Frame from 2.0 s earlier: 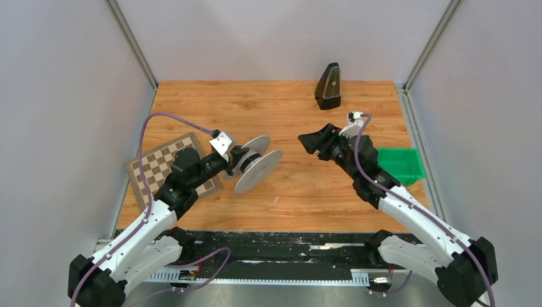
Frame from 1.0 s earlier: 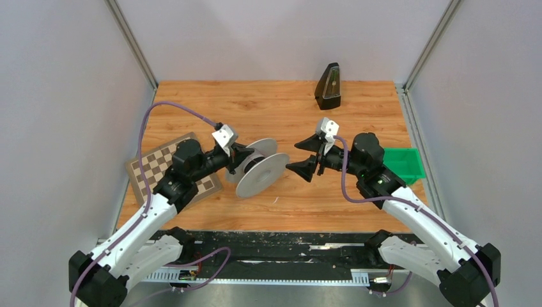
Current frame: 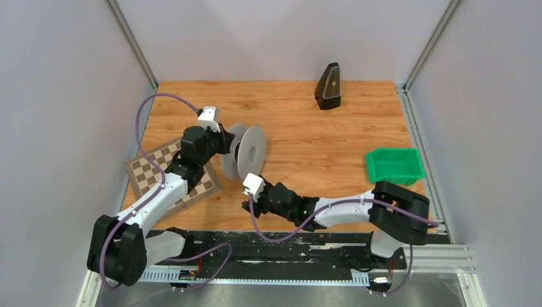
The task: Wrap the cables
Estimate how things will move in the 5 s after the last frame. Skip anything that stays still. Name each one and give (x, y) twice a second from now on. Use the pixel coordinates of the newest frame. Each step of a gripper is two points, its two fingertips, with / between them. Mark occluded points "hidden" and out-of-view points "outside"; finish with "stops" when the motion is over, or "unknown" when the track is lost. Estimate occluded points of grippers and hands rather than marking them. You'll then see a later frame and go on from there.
light grey cable spool: (243, 152) (246, 147) (242, 131) (240, 133) (240, 140) (241, 138) (250, 148) (260, 158) (260, 165) (260, 174) (266, 172)
robot's left gripper: (233, 135)/(233, 135) (234, 127)/(234, 127) (225, 109)/(225, 109) (222, 111)/(222, 111) (222, 115)/(222, 115) (224, 114)/(224, 114) (239, 130)/(239, 130) (246, 136)/(246, 136) (249, 146)/(249, 146) (252, 154)/(252, 154) (262, 157)/(262, 157)
robot's right gripper: (243, 202)/(251, 187) (248, 206)/(254, 188) (255, 198)/(260, 179) (259, 192)/(258, 178) (252, 183)/(248, 170) (238, 186)/(238, 185) (234, 179)/(235, 178) (229, 153)/(230, 152) (242, 126)/(243, 126) (269, 122)/(270, 123) (284, 143)/(284, 143)

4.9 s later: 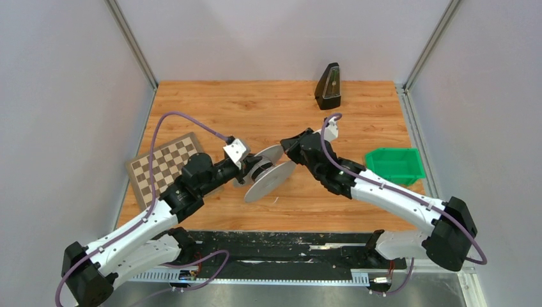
robot's left gripper: (261, 156)/(261, 156) (269, 153)/(269, 153) (268, 157)/(268, 157) (271, 160)/(271, 160) (272, 161)/(272, 161) (272, 161)/(272, 161) (271, 157)/(271, 157) (270, 157)/(270, 157) (270, 159)/(270, 159) (273, 159)/(273, 159) (276, 161)/(276, 161)
robot's right gripper: (282, 141)/(282, 142) (286, 146)/(287, 147) (285, 153)/(285, 153) (283, 156)/(284, 158) (289, 158)/(290, 161) (292, 156)/(294, 162) (302, 158)/(304, 164) (311, 146)/(318, 151) (300, 147)/(309, 158) (288, 163)/(295, 173) (292, 167)/(292, 168)

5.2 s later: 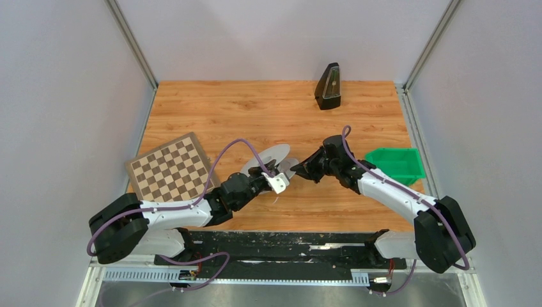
light grey cable spool: (270, 168) (273, 167) (277, 165) (283, 160) (285, 157) stops
robot's left gripper: (276, 162)/(276, 162) (277, 165)/(278, 167) (274, 168)/(276, 173) (270, 166)/(275, 173) (258, 157)/(266, 166) (239, 146)/(250, 154) (257, 161)/(267, 169) (262, 162)/(271, 169) (256, 152)/(267, 161) (231, 140)/(253, 155) (230, 149)/(252, 163)
robot's right gripper: (292, 168)/(292, 169) (294, 171)/(294, 171) (300, 168)/(300, 168) (305, 166)/(305, 166) (308, 163)/(308, 164) (306, 159)/(307, 160) (306, 162)/(307, 164) (310, 161)/(317, 169) (319, 154)/(331, 164) (337, 159)/(358, 165) (347, 170)/(369, 175)

